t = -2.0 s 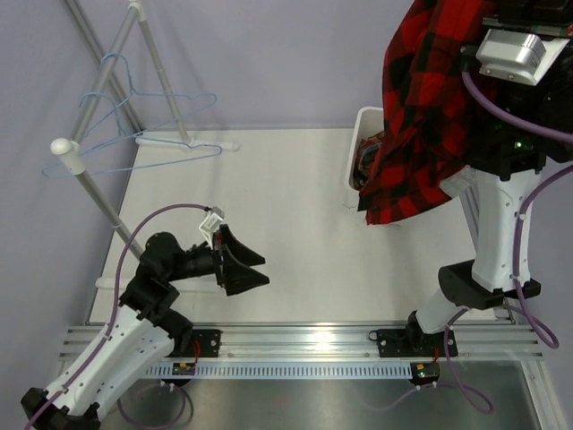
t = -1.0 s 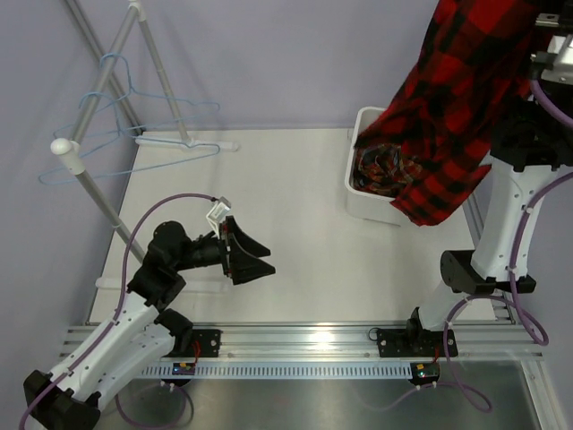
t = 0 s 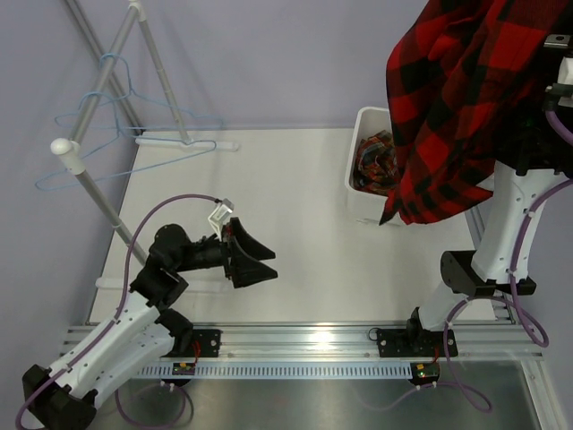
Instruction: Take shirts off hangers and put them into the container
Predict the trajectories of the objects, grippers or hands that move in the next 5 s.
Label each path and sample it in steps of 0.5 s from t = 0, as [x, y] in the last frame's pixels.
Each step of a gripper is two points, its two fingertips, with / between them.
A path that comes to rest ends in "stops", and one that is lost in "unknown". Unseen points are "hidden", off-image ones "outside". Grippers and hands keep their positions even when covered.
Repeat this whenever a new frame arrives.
red and black plaid shirt: [458, 100] [441, 102] [423, 103] [409, 105] [416, 114] [418, 124] [402, 146] [391, 162] [394, 171] [392, 177] [392, 177]
robot's left gripper: [275, 254]/[277, 272] [279, 254]/[283, 269] [279, 254]/[283, 268] [277, 256]/[282, 271] [272, 258]/[275, 275] [268, 263]/[272, 279] [266, 259]/[270, 276] [262, 256]/[266, 274] [258, 258]/[263, 277] [257, 261]/[261, 280] [252, 263]/[256, 284]
robot's right gripper: outside outside outside outside outside [475, 8]/[475, 8] [432, 73]/[432, 73] [394, 110]/[394, 110] [434, 150]/[434, 150] [406, 168]/[406, 168] [394, 154]/[423, 164]

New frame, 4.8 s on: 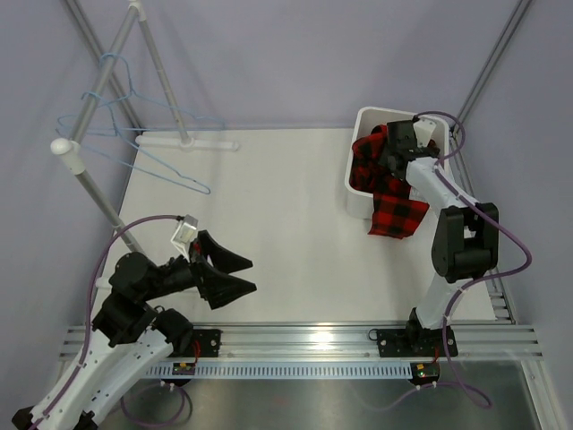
red and black plaid shirt: [392, 177] [392, 175] [392, 175] [392, 175] [392, 175] [392, 175] [392, 175] [392, 174] [393, 172] [397, 166] [398, 159]
robot's left gripper: [252, 263]/[256, 284] [251, 257]/[260, 272] [255, 257]/[265, 268] [279, 246]/[288, 254] [322, 233]/[336, 244] [348, 220]/[364, 233] [365, 216]/[378, 226] [375, 217]/[384, 222] [377, 227]/[378, 227] [393, 195]/[393, 195] [388, 151]/[388, 151]
robot's right gripper: [393, 164]/[420, 175] [402, 147]/[434, 162] [381, 200]/[413, 212] [389, 224]/[419, 239] [396, 218]/[424, 234] [408, 198]/[436, 214] [412, 195]/[441, 210] [415, 196]/[443, 210] [415, 197]/[444, 211] [405, 207]/[434, 224] [403, 201]/[432, 216]

